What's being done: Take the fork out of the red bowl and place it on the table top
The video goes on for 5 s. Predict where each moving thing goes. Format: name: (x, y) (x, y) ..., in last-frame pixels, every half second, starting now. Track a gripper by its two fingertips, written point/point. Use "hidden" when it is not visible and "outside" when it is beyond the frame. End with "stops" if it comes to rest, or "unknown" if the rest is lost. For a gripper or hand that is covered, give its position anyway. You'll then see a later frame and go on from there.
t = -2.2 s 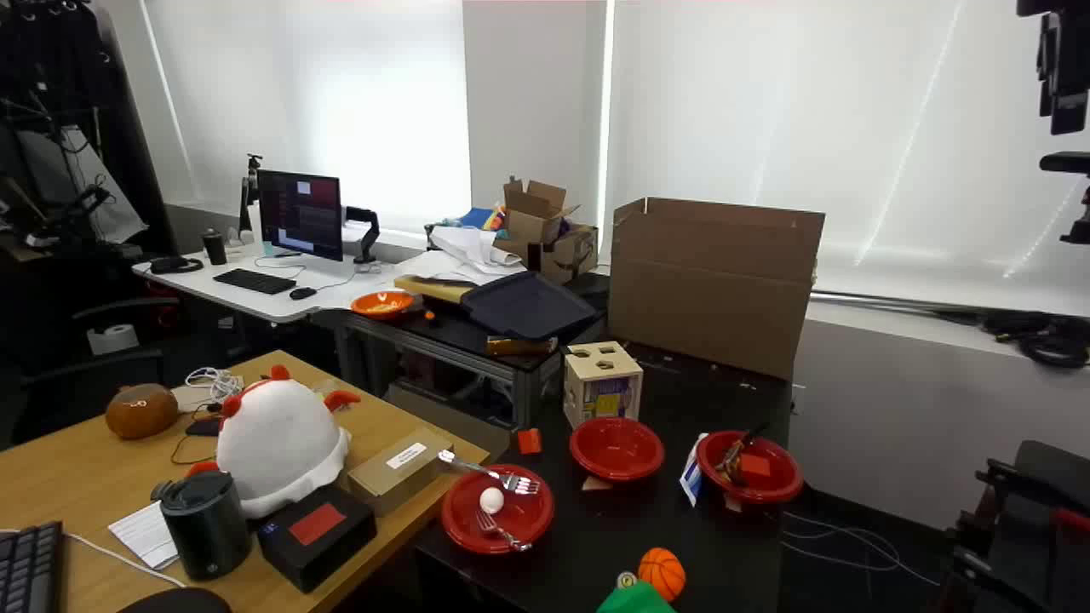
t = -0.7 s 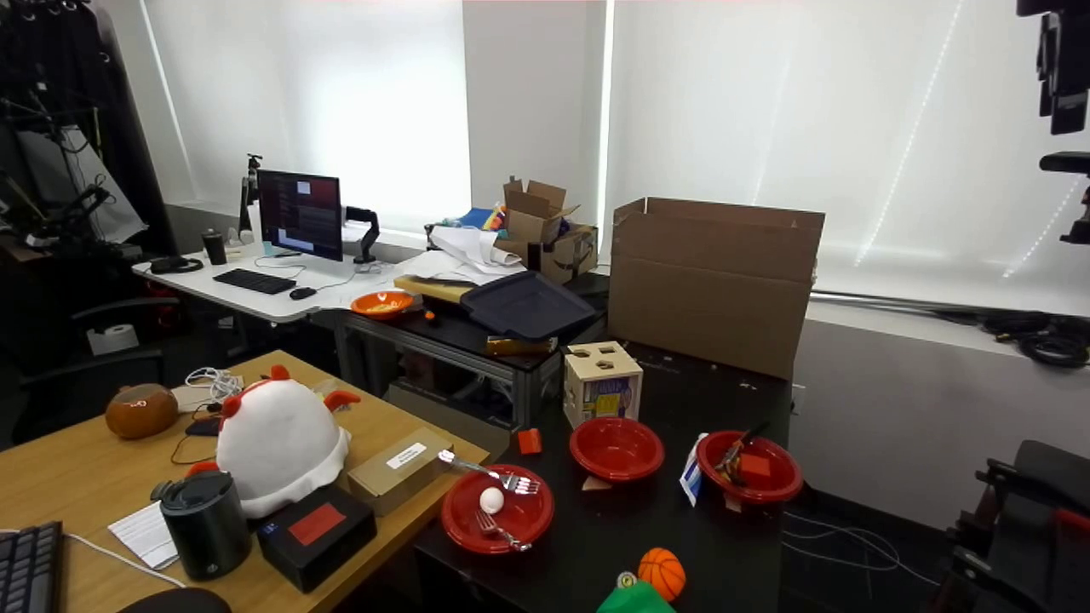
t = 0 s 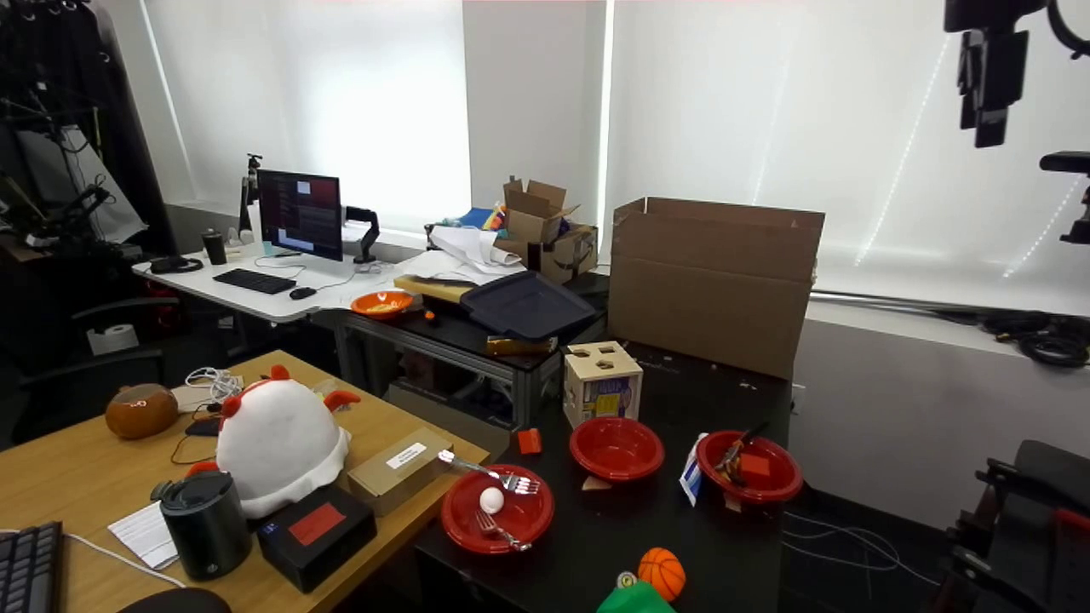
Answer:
gripper: (967, 129)/(983, 145) (810, 175)/(814, 191) (731, 212)/(728, 229) (665, 261)/(658, 285) (610, 305)/(596, 335) (557, 318)/(538, 345) (531, 355)/(512, 384) (517, 383)/(498, 414) (509, 394)/(491, 428) (504, 404)/(486, 439) (506, 420)/(490, 457)

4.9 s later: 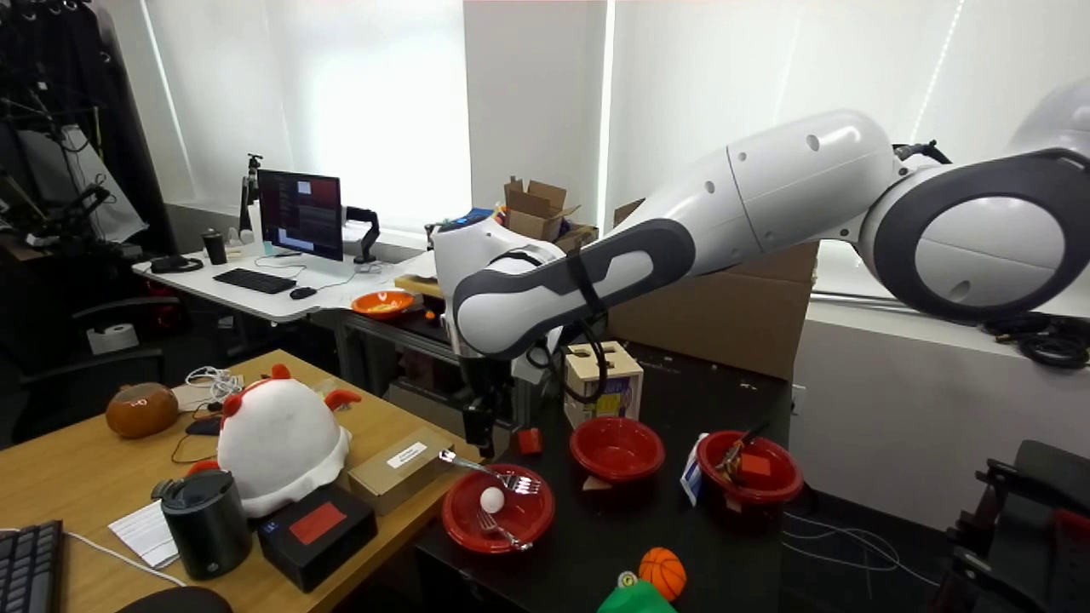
gripper: (506, 415)/(488, 452) (505, 426)/(488, 465) (503, 429)/(486, 468) (506, 436)/(489, 476) (515, 466)/(500, 511) (520, 467)/(506, 514) (543, 434)/(518, 475) (550, 433)/(516, 465) (537, 472)/(495, 507) (549, 514)/(500, 556) (556, 543)/(502, 587)

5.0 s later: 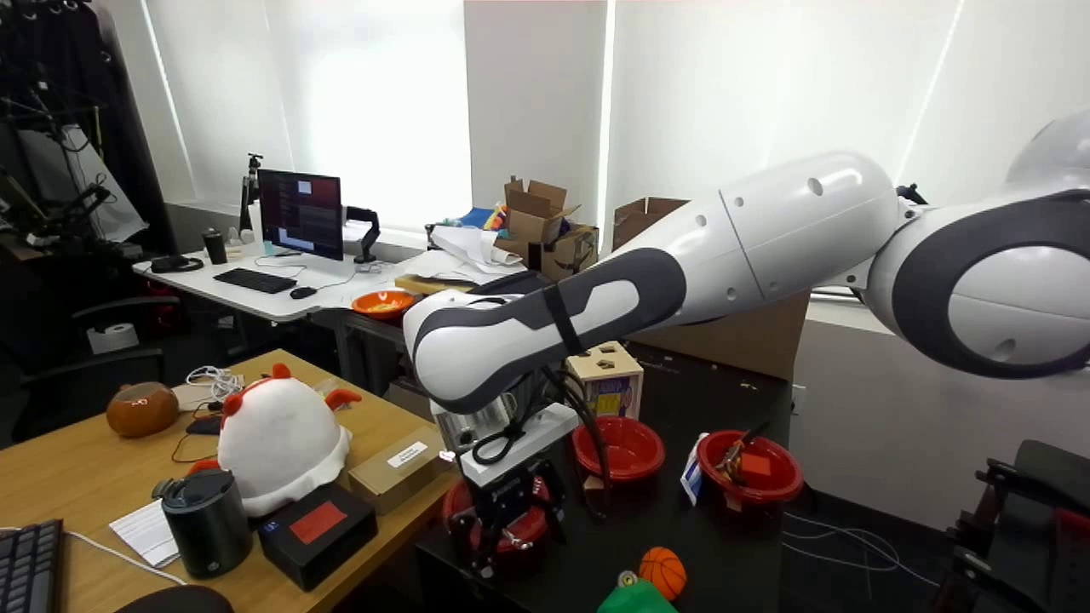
silver fork: (504, 533) (504, 533) (504, 533) (504, 533) (505, 532) (507, 530) (509, 523) (509, 500) (511, 437) (530, 394) (564, 396)
white ball: hidden hidden hidden hidden hidden (492, 499) (496, 495) (502, 496) (506, 528) (484, 525) (480, 510)
gripper: (556, 543)/(502, 587) (559, 540)/(503, 577) (549, 546)/(493, 580) (548, 559)/(494, 595) (546, 546)/(492, 579) (547, 533)/(506, 553) (529, 543)/(518, 548) (534, 513)/(524, 517) (542, 439)/(534, 442) (564, 388)/(559, 389) (611, 381)/(608, 383)

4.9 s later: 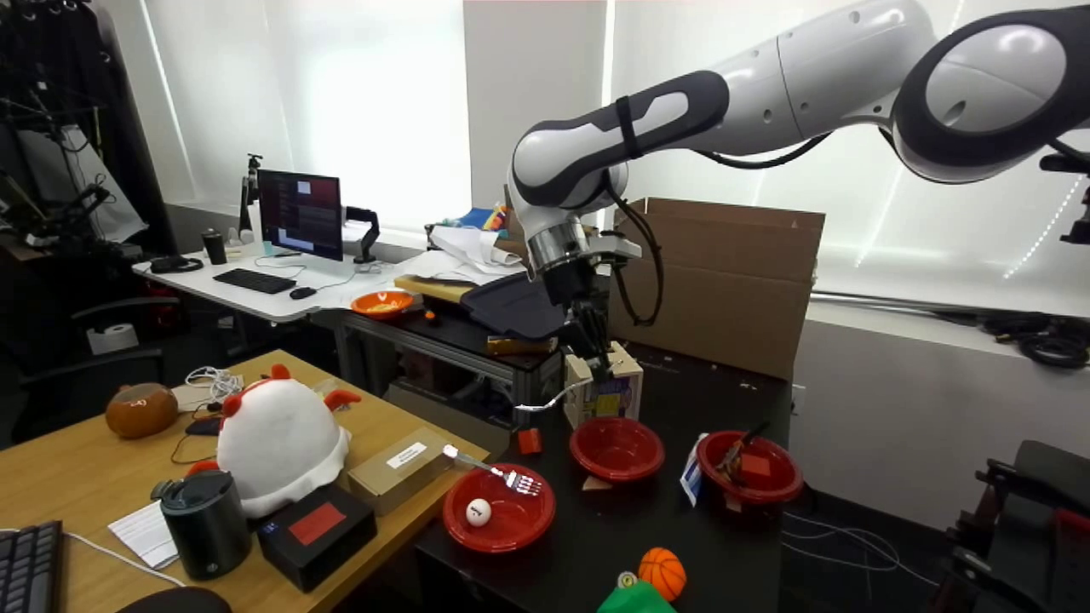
silver fork: (562, 392) (580, 421) (610, 478) (650, 507) (665, 501) (643, 487) (626, 508) (619, 520) (619, 527) stops
white ball: (479, 511) (486, 503) (493, 498) stops
gripper: (606, 381)/(603, 383) (618, 403)/(615, 406) (645, 474)/(643, 479) (699, 515)/(699, 522) (702, 490)/(702, 497) (681, 478)/(682, 487) (666, 494)/(669, 504) (648, 505)/(652, 515) (640, 493)/(652, 519) (636, 476)/(656, 527) (662, 408)/(667, 447)

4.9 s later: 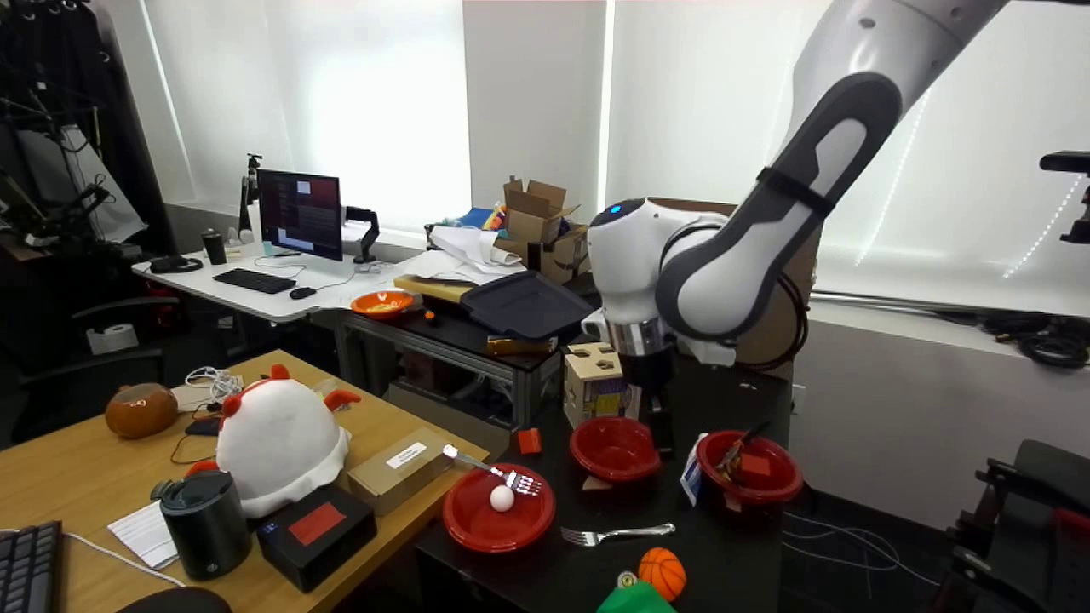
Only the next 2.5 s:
gripper: (658, 416)/(666, 457) (671, 362)/(663, 391) (701, 308)/(688, 329) (766, 242)/(749, 252) (830, 187)/(828, 191) (873, 173)/(889, 172)

